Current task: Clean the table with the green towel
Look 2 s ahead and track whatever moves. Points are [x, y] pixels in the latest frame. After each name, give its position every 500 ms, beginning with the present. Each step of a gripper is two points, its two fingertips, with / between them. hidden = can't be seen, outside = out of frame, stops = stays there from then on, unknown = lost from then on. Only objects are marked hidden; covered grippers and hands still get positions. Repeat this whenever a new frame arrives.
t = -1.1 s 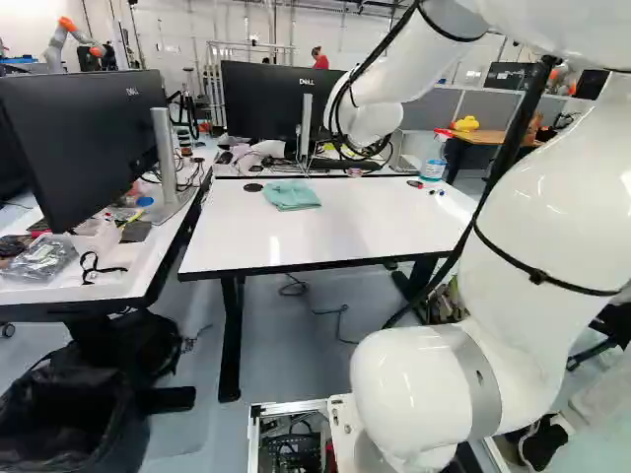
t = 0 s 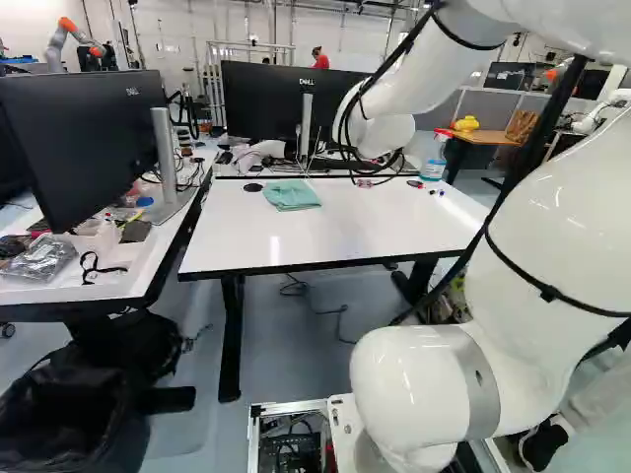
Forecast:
robot's right gripper: [333, 153]/[371, 160] [331, 164]/[370, 170] [329, 183]/[369, 186] [326, 200]/[367, 202] [324, 212]/[367, 212]

